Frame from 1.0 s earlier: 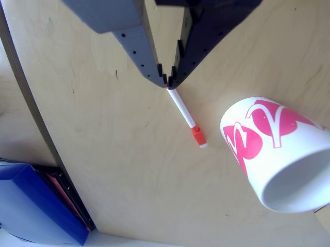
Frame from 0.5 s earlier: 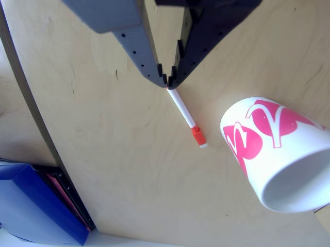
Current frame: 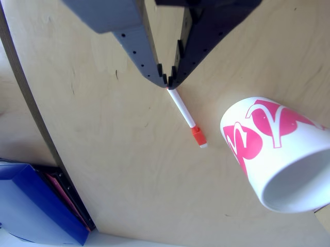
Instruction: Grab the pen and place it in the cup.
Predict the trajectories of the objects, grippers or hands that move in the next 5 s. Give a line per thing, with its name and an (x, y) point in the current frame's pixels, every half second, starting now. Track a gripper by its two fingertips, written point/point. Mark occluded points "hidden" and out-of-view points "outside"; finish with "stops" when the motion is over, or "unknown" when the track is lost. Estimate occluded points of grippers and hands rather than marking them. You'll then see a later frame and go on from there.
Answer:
white marker pen with red cap: (187, 116) (184, 116) (184, 116) (184, 116) (183, 121) (167, 131) (143, 148) (145, 146) (160, 140) (172, 139) (178, 140)
grey and black robot gripper: (166, 87)/(170, 89) (166, 87)/(170, 89) (166, 87)/(170, 89) (162, 87)/(170, 89) (121, 88)/(170, 89) (103, 88)/(170, 89) (103, 88)/(170, 89) (103, 88)/(170, 89) (108, 89)/(170, 89) (117, 90)/(170, 89) (135, 90)/(170, 89)

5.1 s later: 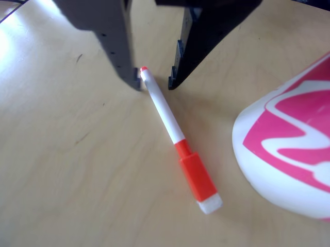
white marker pen with red cap: (178, 140) (168, 144) (166, 145) (166, 145) (166, 145) (166, 145) (166, 142) (165, 125) (164, 108) (162, 91) (159, 76)
grey and black robot gripper: (140, 91)/(170, 89) (153, 89)/(171, 89) (156, 89)/(171, 89) (156, 89)/(171, 89) (156, 89)/(171, 89) (156, 89)/(171, 89) (155, 89)/(171, 89) (149, 89)/(170, 89) (143, 89)/(170, 89) (139, 90)/(170, 89) (136, 90)/(170, 89)

